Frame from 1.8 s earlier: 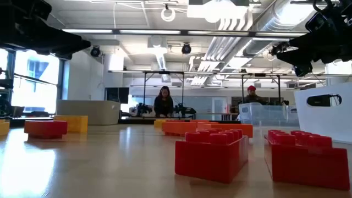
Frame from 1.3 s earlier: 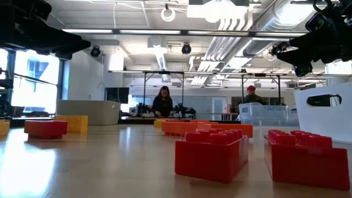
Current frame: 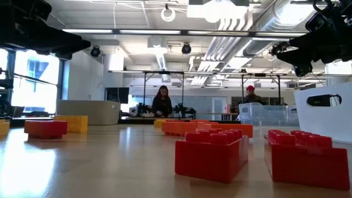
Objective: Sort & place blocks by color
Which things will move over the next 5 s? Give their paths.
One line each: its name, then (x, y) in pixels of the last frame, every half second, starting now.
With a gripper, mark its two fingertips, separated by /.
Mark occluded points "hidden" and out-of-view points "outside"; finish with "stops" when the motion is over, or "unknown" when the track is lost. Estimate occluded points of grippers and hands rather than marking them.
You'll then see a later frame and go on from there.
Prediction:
robot's left gripper: (91, 45)/(84, 42) (91, 45)/(84, 42) (91, 45)/(84, 42) (91, 45)/(84, 42) (91, 45)/(84, 42) (91, 45)/(84, 42) (91, 45)/(84, 42) (91, 45)/(84, 42) (91, 45)/(84, 42) (91, 46)/(84, 40) (92, 38)/(85, 30)
robot's right gripper: (289, 45)/(278, 56) (289, 45)/(278, 56) (289, 45)/(278, 56) (289, 45)/(278, 56) (289, 45)/(278, 56) (289, 45)/(278, 56) (289, 45)/(278, 56) (289, 45)/(278, 56) (289, 45)/(278, 56) (287, 40)/(277, 53) (284, 9)/(275, 23)

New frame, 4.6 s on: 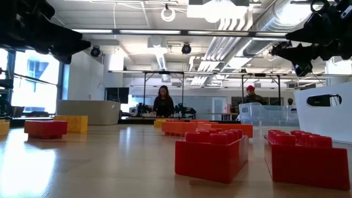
robot's left gripper: (92, 45)/(85, 38) (92, 38)/(85, 29) (92, 38)/(86, 30) (92, 38)/(86, 30) (92, 38)/(86, 30) (92, 42)/(86, 35) (92, 42)/(86, 34) (92, 43)/(86, 35) (92, 44)/(86, 36) (93, 45)/(87, 37) (93, 48)/(89, 41)
robot's right gripper: (285, 37)/(276, 51) (283, 5)/(275, 19) outside/(277, 12) outside/(261, 6) (232, 22)/(231, 29) (217, 55)/(214, 58) (201, 78)/(197, 81) (203, 108)/(197, 108) (208, 126)/(202, 124) (210, 131)/(204, 128) (207, 125)/(205, 124)

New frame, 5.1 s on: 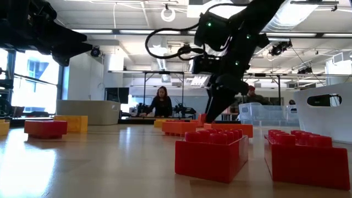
small red block: (207, 120) (222, 74) (246, 67) (259, 93) (268, 112) (271, 122) stops
robot's left gripper: (93, 48)/(89, 41) (93, 48)/(89, 42) (93, 50)/(90, 44) (93, 51)/(89, 45) (93, 51)/(89, 44) (93, 44)/(88, 38) (95, 54)/(88, 51) (92, 78)/(84, 78) (87, 105)/(78, 107) (82, 120)/(72, 124) (78, 130)/(72, 132)
robot's right gripper: (206, 120)/(205, 118) (221, 76)/(224, 74) (244, 70)/(248, 68) (256, 101)/(261, 101) (262, 116)/(267, 115) (263, 117)/(270, 115) (260, 104)/(268, 103) (251, 84)/(259, 85) (239, 78)/(246, 80) (235, 75)/(242, 78) (227, 69)/(234, 73)

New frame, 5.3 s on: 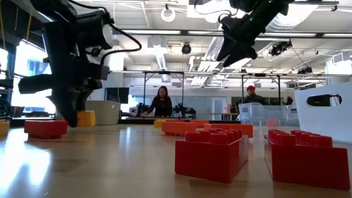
large yellow block: (79, 119) (94, 93) (105, 71) (104, 69) (101, 79) (100, 89) (100, 96) hidden hidden hidden hidden
long red block: (177, 125) (177, 125) (177, 125) (177, 125) (177, 125) (177, 125) (177, 125) (177, 125) (177, 125) (177, 125) (186, 117)
robot's left gripper: (85, 123)/(82, 124) (102, 94)/(101, 95) (107, 68)/(108, 70) (105, 67)/(107, 68) (101, 81)/(104, 82) (99, 93)/(102, 94) (99, 97)/(104, 98) (100, 95)/(106, 97) (113, 81)/(119, 81) (112, 83)/(117, 83) (115, 85)/(120, 85)
robot's right gripper: (217, 60)/(222, 65) (203, 42)/(207, 48) (197, 30)/(200, 36) (189, 29)/(194, 35) (180, 65)/(187, 70) (179, 87)/(187, 91) (176, 105)/(185, 107) (171, 116)/(181, 117) (173, 125)/(182, 124) (175, 129)/(179, 129) (180, 124)/(185, 124)

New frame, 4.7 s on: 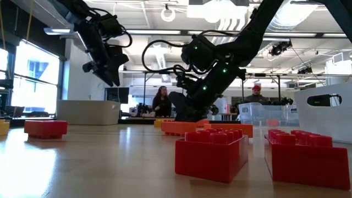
long red block: (177, 125) (192, 112) (232, 83) (288, 79) (335, 80) hidden hidden hidden hidden hidden hidden
robot's left gripper: (113, 84)/(118, 84) (116, 86)/(121, 86) (122, 85)/(124, 84) (123, 83)/(125, 82) (123, 84)/(125, 82) (122, 84)/(124, 83) (103, 89)/(103, 88) (74, 89)/(68, 86) (31, 90)/(24, 87) (7, 103)/outside (10, 107)/(2, 108)
robot's right gripper: (174, 129)/(179, 129) (195, 113)/(199, 112) (236, 83)/(240, 83) (295, 78)/(299, 78) outside outside (348, 81)/outside (284, 55)/(289, 55) (264, 60)/(270, 59) (255, 61)/(260, 60) (254, 61)/(259, 60)

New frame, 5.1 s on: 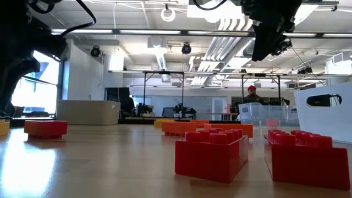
small yellow block: (3, 128) (2, 128) (2, 126) (15, 119) (64, 91) (98, 76) (103, 74) (100, 88) hidden hidden hidden
robot's left gripper: (8, 110)/outside outside outside (16, 123)/(9, 126) (75, 92)/(74, 93) (99, 75)/(102, 77) (101, 71)/(105, 73) (95, 87)/(100, 89) (96, 103)/(101, 105) (95, 104)/(103, 106) (108, 90)/(116, 91)
robot's right gripper: (254, 61)/(259, 60) (253, 60)/(258, 60) (252, 60)/(257, 60) (246, 57)/(251, 57) (227, 54)/(231, 55) (207, 50)/(212, 55) (183, 55)/(189, 60) (171, 66)/(178, 72) (171, 73)/(178, 79) (173, 96)/(181, 100) (171, 109)/(180, 112)

